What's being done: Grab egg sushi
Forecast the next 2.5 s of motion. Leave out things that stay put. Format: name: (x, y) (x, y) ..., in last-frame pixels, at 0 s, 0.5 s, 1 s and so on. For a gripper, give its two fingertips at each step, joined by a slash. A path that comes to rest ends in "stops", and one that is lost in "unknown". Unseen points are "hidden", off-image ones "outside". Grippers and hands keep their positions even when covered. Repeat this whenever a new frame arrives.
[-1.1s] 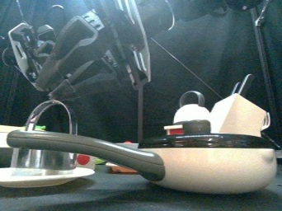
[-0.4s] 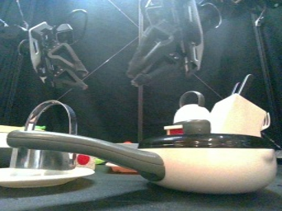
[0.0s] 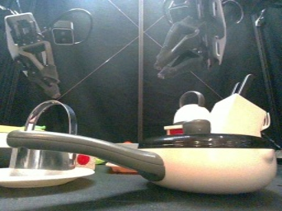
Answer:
left gripper: (58, 82)/(58, 96) (4, 108)/(12, 118) (0, 125)/(9, 127) (0, 133)/(9, 132) (0, 143)/(6, 140) (0, 145)/(3, 143)

